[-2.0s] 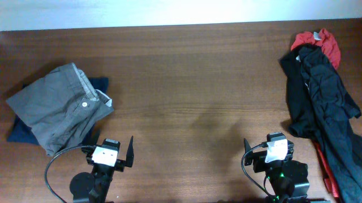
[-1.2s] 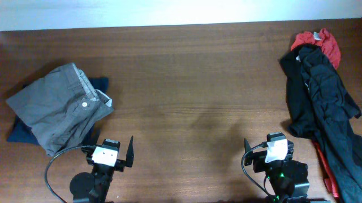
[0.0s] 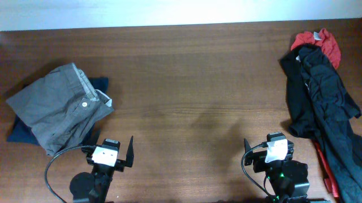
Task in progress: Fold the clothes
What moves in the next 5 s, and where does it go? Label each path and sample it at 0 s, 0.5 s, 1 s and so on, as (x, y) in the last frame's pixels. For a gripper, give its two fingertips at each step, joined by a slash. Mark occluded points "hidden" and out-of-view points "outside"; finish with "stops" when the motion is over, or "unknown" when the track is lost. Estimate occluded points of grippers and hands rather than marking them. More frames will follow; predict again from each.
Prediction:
robot's left gripper: (99, 130)/(129, 136) (99, 130)/(129, 136) (99, 130)/(129, 136) (104, 130)/(134, 138) (111, 126)/(140, 138) (100, 91)/(131, 102) (112, 80)/(137, 88) (113, 83)/(138, 90) (111, 83)/(137, 90) stops
robot's right gripper: (245, 140)/(273, 134) (245, 140)/(273, 134) (245, 140)/(273, 134) (245, 140)/(273, 134) (239, 134)/(267, 124) (246, 117)/(276, 107) (249, 75)/(277, 76) (321, 66)/(337, 82) (323, 87)/(329, 94) (320, 87)/(333, 101) (325, 90)/(325, 91)

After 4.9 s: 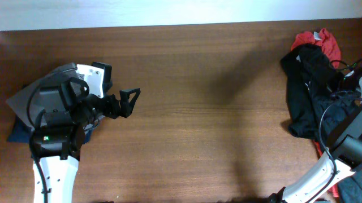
dark green Nike T-shirt: (336, 121) (334, 104) (260, 116) (213, 123) (209, 117) (209, 117) (210, 111) (211, 82) (211, 76) (210, 76) (206, 79)
robot's left gripper: (110, 83)/(136, 89) (96, 63)/(126, 71) (69, 55)/(106, 59) (68, 64)/(104, 69) (101, 75)/(129, 79) (129, 86)/(151, 90) (129, 85)/(151, 90) (129, 80)/(151, 85) (126, 80)/(150, 85) (135, 72)/(151, 76) (141, 81)/(141, 81)
robot's right gripper: (326, 93)/(327, 94) (330, 31)/(330, 31) (211, 47)/(211, 47) (177, 72)/(193, 66) (230, 68)/(248, 72) (229, 88)/(247, 92) (229, 78)/(229, 78) outside (222, 20)/(237, 24) (231, 48)/(246, 53) (233, 55)/(249, 60)

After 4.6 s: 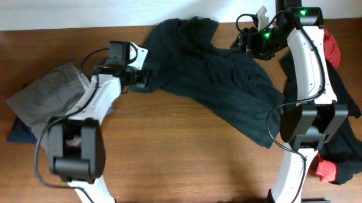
dark green Nike T-shirt: (210, 76) (204, 80) (198, 83) (194, 86) (194, 86) (198, 85) stops
black garment: (322, 110) (322, 110) (322, 110) (322, 110) (322, 110) (322, 110) (322, 110) (325, 111) (331, 114) (334, 115) (334, 114)
red garment: (322, 90) (322, 90) (322, 90) (322, 90) (322, 90) (322, 90) (322, 90) (325, 92) (332, 99) (335, 103) (335, 103)
robot's left gripper: (138, 71)/(153, 76) (132, 81)/(132, 81) (96, 78)/(96, 78) (94, 79)/(99, 79) (100, 80)/(106, 81) (105, 80)/(118, 81) (107, 79)/(123, 80) (109, 79)/(124, 80) (108, 79)/(126, 80) (106, 75)/(126, 77) (105, 75)/(127, 77)
robot's right gripper: (230, 49)/(245, 55) (235, 59)/(253, 64) (245, 85)/(264, 90) (249, 98)/(265, 103) (259, 99)/(259, 99) (286, 81)/(287, 81) (309, 74)/(309, 74) (313, 105)/(313, 105) (331, 100)/(337, 105) (283, 85)/(295, 93) (262, 112)/(274, 118)

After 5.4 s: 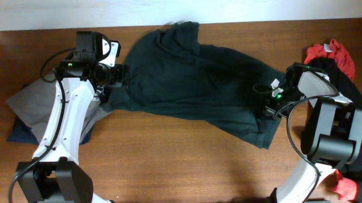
dark green Nike T-shirt: (199, 85) (203, 82) (206, 79) (209, 76) (208, 75) (207, 75) (206, 78) (203, 82) stops
robot's left gripper: (104, 75)/(128, 76) (104, 76)/(128, 78) (114, 84)/(136, 86) (136, 100)/(155, 105) (143, 104)/(143, 104) (105, 90)/(105, 90) (97, 99)/(112, 101) (129, 88)/(144, 92) (147, 92)/(158, 97) (147, 94)/(158, 99) (154, 101)/(154, 102)
robot's right gripper: (257, 116)/(259, 117) (298, 85)/(299, 85) (304, 86)/(305, 86) (303, 86)/(303, 86) (303, 86)/(303, 86) (302, 87)/(303, 87) (301, 91)/(301, 91) stops

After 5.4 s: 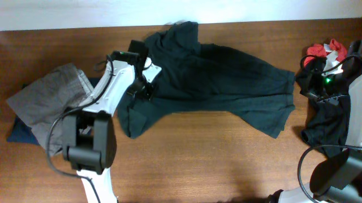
dark green Nike T-shirt: (203, 81) (200, 79) (196, 81) (196, 81) (196, 82) (196, 82) (196, 82) (196, 82) (197, 78) (207, 70) (219, 74)
robot's left gripper: (147, 96)/(147, 96) (118, 78)/(118, 78) (110, 77)/(110, 77) (109, 77)/(109, 77) (109, 77)/(109, 77) (109, 77)/(109, 77) (109, 77)/(109, 77) (109, 77)/(109, 77) (106, 68)/(106, 68) (96, 46)/(96, 46) (57, 43)/(57, 43)
robot's right gripper: (300, 91)/(301, 92) (284, 97)/(289, 100) (253, 103)/(260, 106) (254, 120)/(254, 120) (256, 127)/(263, 130) (256, 119)/(263, 122) (252, 116)/(259, 119) (251, 119)/(252, 120) (275, 84)/(275, 84) (331, 67)/(332, 67) outside

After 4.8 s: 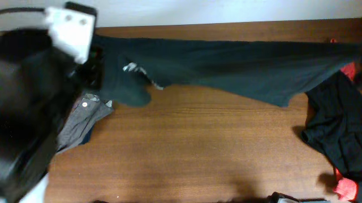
dark green Nike T-shirt: (218, 67) (222, 85) (226, 103) (221, 99) (210, 99) stops
robot's left gripper: (82, 39)/(82, 39) (16, 53)/(16, 53) outside outside/(159, 1) (114, 4)/(142, 17) (75, 28)/(113, 38) (71, 71)/(112, 75) (106, 127)/(135, 126) (116, 146)/(132, 140) (126, 145)/(135, 141) (122, 141)/(122, 141)
robot's right gripper: outside outside outside (319, 11)/(321, 12) (305, 19)/(319, 25) (306, 21)/(323, 26) (308, 45)/(334, 52) (270, 92)/(296, 97) (256, 120)/(275, 127) (269, 120)/(287, 131) (277, 131)/(284, 136)

